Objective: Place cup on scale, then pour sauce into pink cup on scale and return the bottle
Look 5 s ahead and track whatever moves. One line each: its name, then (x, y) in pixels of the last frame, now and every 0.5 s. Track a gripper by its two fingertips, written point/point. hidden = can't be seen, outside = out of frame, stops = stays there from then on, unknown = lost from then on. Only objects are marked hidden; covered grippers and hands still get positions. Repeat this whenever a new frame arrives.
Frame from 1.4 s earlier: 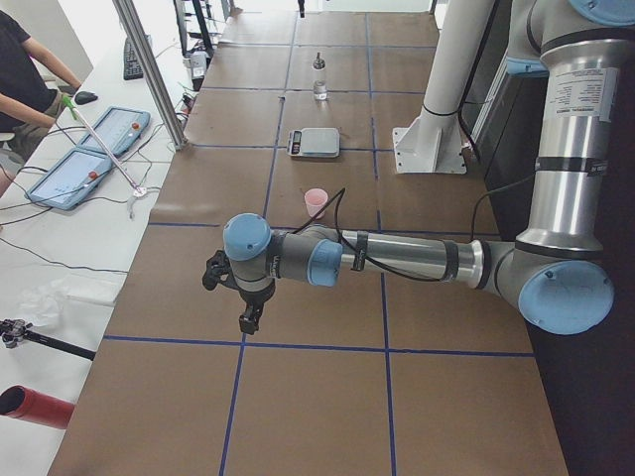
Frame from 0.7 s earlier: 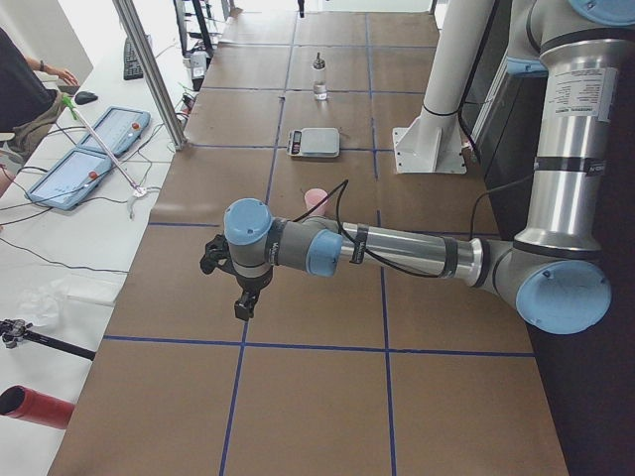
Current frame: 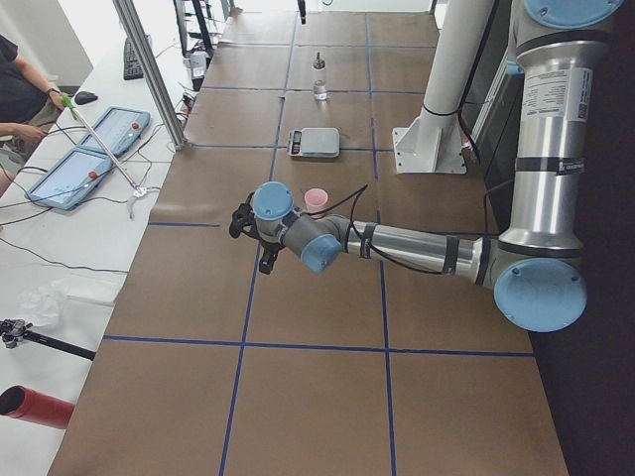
pink cup: (316, 203) hidden hidden hidden hidden (314, 194) (313, 168) (313, 140) (314, 121) (315, 123) (316, 126)
robot's left gripper: (269, 269)/(281, 241) (297, 230)/(299, 204) (306, 220)/(308, 196) (314, 220)/(316, 197) (318, 217)/(320, 201) (317, 201)/(317, 200) (306, 159)/(306, 159) (310, 126)/(310, 125) (320, 126)/(320, 126) (320, 130)/(320, 129) (319, 131)/(319, 131)

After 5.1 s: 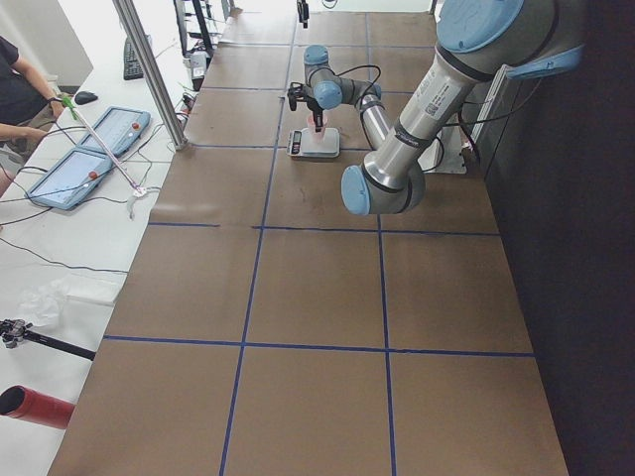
robot's left gripper: (319, 132)/(319, 130) (319, 134)/(318, 121) (313, 135)/(311, 121) (297, 141)/(296, 127) (284, 166)/(286, 150) stops
robot's right gripper: (311, 27)/(307, 21) (312, 26)/(308, 21) (331, 29)/(327, 26) (345, 43)/(344, 40) (349, 73)/(349, 65) (335, 78)/(335, 68) (330, 78)/(329, 68) (331, 80)/(330, 69) (330, 83)/(330, 71) (330, 86)/(329, 75) (327, 85)/(325, 73)

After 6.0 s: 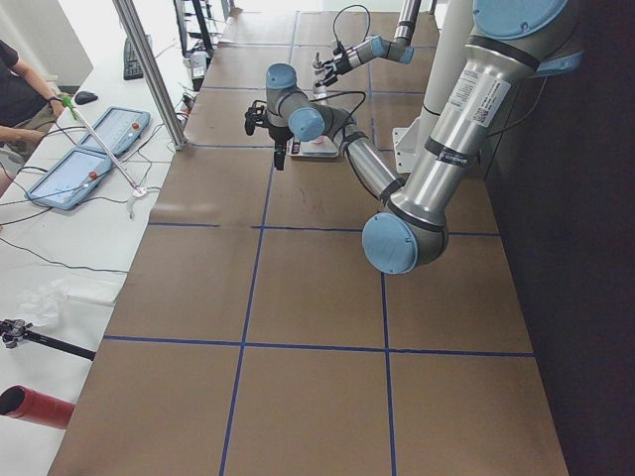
clear glass sauce bottle: (319, 77) (316, 77) (314, 77) (313, 78) (311, 80) (311, 83) (312, 89) stops
robot's right gripper: (319, 84)/(319, 73) (316, 86)/(315, 77) (313, 84)/(311, 75) (310, 88)/(308, 78) (308, 96)/(305, 84) (310, 97)/(304, 82) (315, 97)/(308, 84) (317, 95)/(309, 84) (317, 93)/(308, 83) (314, 89)/(306, 79) (311, 86)/(304, 76)

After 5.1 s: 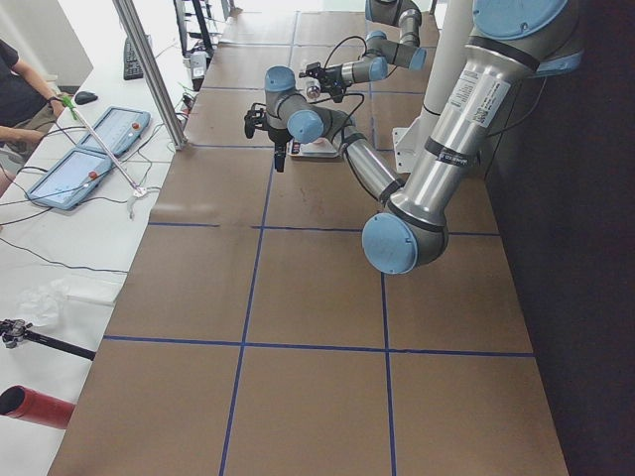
clear glass sauce bottle: (313, 90) (312, 89) (311, 88) (311, 87) (311, 85) (313, 81) (314, 77) stops
robot's right gripper: (310, 85)/(303, 75) (309, 83)/(302, 73) (309, 82)/(302, 73) (308, 82)/(302, 72) (310, 86)/(304, 72) (312, 95)/(310, 80) (313, 96)/(314, 86) (309, 82)/(313, 76) stops

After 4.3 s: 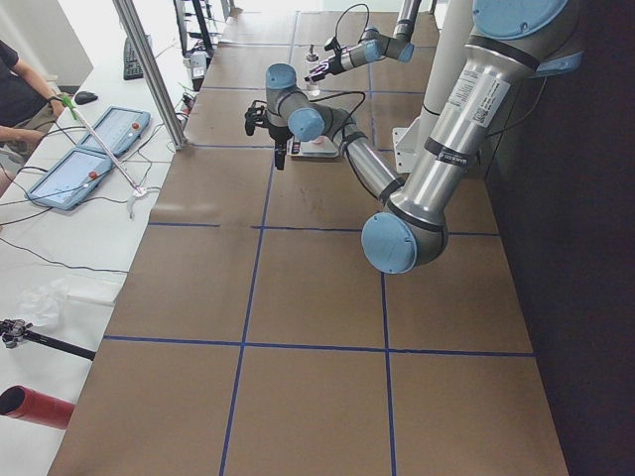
robot's left gripper: (281, 169)/(284, 148) (281, 168)/(284, 148) (281, 168)/(284, 147) (281, 167)/(284, 147) (281, 166)/(284, 146) (281, 165)/(284, 144) (281, 164)/(284, 143) (281, 166)/(284, 145) (280, 171)/(284, 151) (265, 195)/(275, 175) (238, 236)/(252, 213)
robot's right gripper: (310, 78)/(314, 72) (310, 80)/(314, 73) (310, 79)/(314, 72) (310, 80)/(314, 72) (311, 81)/(317, 70) (316, 82)/(321, 71) (329, 81)/(333, 70) (341, 72)/(343, 59) (344, 63)/(347, 48) (334, 53)/(337, 37) (324, 43)/(325, 28)

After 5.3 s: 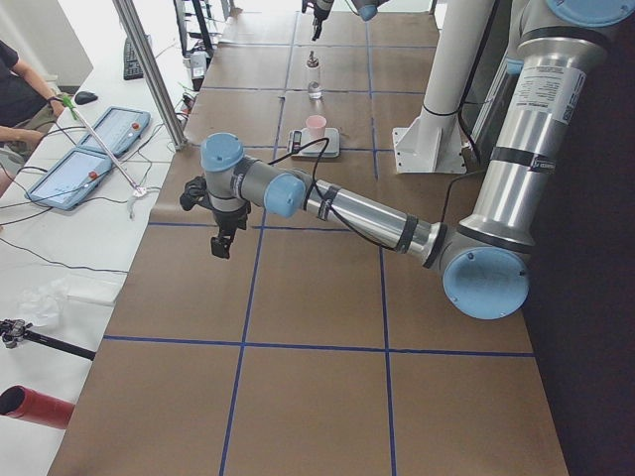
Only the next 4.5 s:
robot's left gripper: (225, 262)/(241, 235) (205, 308)/(218, 275) (210, 319)/(225, 285) (245, 314)/(259, 283) (268, 326)/(279, 294) (268, 332)/(278, 299) (264, 341)/(273, 306) (260, 338)/(269, 304) (263, 344)/(271, 309) (269, 351)/(274, 316)
robot's right gripper: (318, 37)/(318, 22) (311, 22)/(310, 11) (306, 2)/outside (312, 3)/outside stops

